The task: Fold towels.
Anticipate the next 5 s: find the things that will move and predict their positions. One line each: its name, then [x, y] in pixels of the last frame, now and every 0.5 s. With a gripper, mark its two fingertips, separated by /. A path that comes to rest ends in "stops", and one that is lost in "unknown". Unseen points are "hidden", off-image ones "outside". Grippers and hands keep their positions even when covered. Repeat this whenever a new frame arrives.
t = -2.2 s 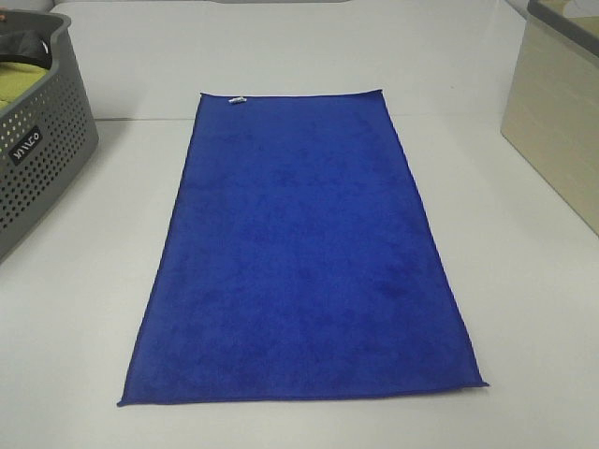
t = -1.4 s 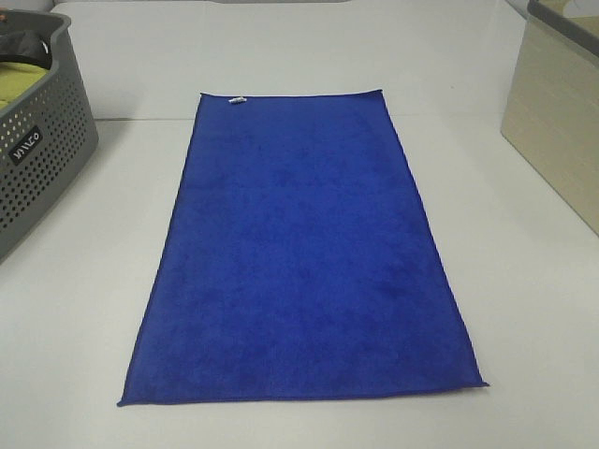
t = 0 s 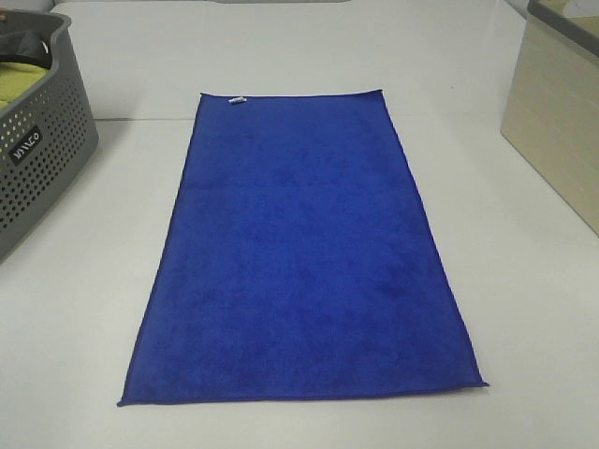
left gripper: outside outside outside outside outside outside outside outside [98, 325]/[48, 351] [141, 347]/[95, 372] [169, 343]/[128, 366]
right gripper: outside outside outside outside outside outside outside outside [500, 313]/[563, 336] [452, 320]/[510, 347] [431, 328]/[485, 359]

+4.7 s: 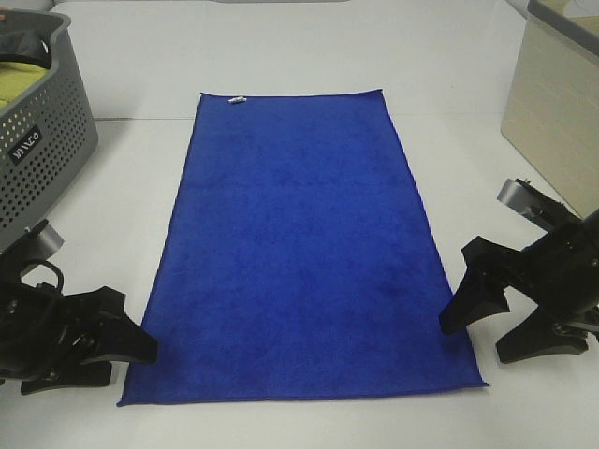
blue towel: [299, 256] [299, 256] [297, 259] [293, 269] [290, 280] [287, 250] [285, 220] [283, 193] [280, 174] [280, 175] [280, 181]
left gripper: [155, 351]/[110, 375] [176, 339]/[137, 362] [173, 353]/[152, 369] [147, 378]/[135, 390] [126, 393]/[120, 405] [132, 314]/[125, 325] [149, 223]/[142, 233] [179, 137]/[173, 144] [186, 97]/[180, 103] [181, 112]/[175, 119] [193, 107]/[174, 114]
right gripper: [443, 324]/[500, 353] [425, 331]/[477, 362] [422, 338]/[457, 354] [441, 345]/[462, 354] [458, 352]/[469, 356] [452, 273]/[462, 279] [437, 186]/[446, 192] [403, 116]/[409, 120] [381, 99]/[387, 104] [377, 110]/[383, 115] [367, 109]/[406, 118]

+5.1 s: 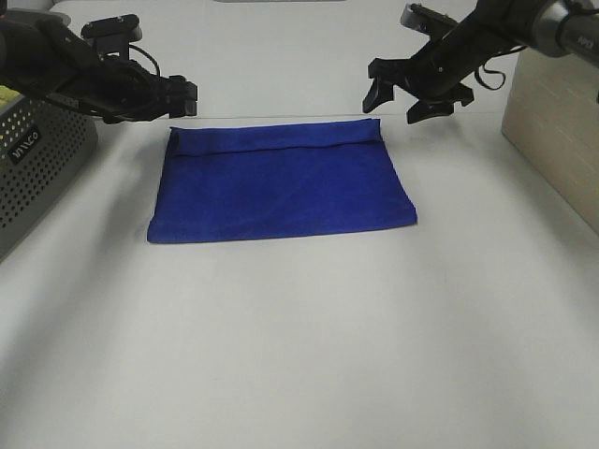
blue towel: [280, 181] [280, 181] [280, 181] [280, 182] [281, 182] [285, 203] [285, 224] [284, 180] stops
left gripper: [195, 106]/[174, 113] [202, 174]/[153, 190] [192, 206]/[138, 223] [205, 212]/[157, 225] [186, 222]/[174, 227] [171, 243]/[163, 246] [156, 268]/[148, 272] [174, 161]/[168, 165] [179, 153]/[172, 158] [188, 153]/[155, 166] [190, 162]/[149, 175]
right gripper: [366, 109]/[409, 119] [378, 136]/[424, 150] [396, 177]/[445, 193] [369, 195]/[412, 205] [380, 203]/[394, 201] [400, 229]/[411, 225] [414, 240]/[424, 237] [396, 146]/[404, 144] [383, 154]/[391, 153] [375, 153]/[405, 158] [367, 146]/[419, 159]

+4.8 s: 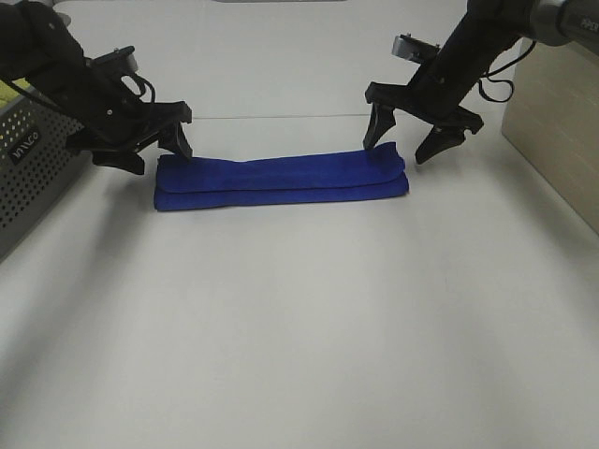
blue towel: [282, 180] [282, 180] [268, 178] [236, 167] [260, 155] [283, 163] [291, 166] stops
left gripper: [190, 155]/[141, 171] [189, 171]/[161, 181] [174, 172]/[162, 177] [160, 127]/[148, 130] [232, 93]/[219, 98] [303, 116]/[285, 127] [319, 93]/[288, 115] [275, 44]/[238, 69] [240, 32]/[202, 56] [214, 18]/[179, 31] outside
right gripper: [367, 146]/[419, 159] [367, 146]/[419, 159] [367, 146]/[419, 159] [366, 147]/[418, 159] [365, 146]/[416, 159] [364, 146]/[416, 160] [357, 135]/[408, 152] [305, 101]/[347, 132] [279, 101]/[309, 142] [309, 108]/[344, 142] outside

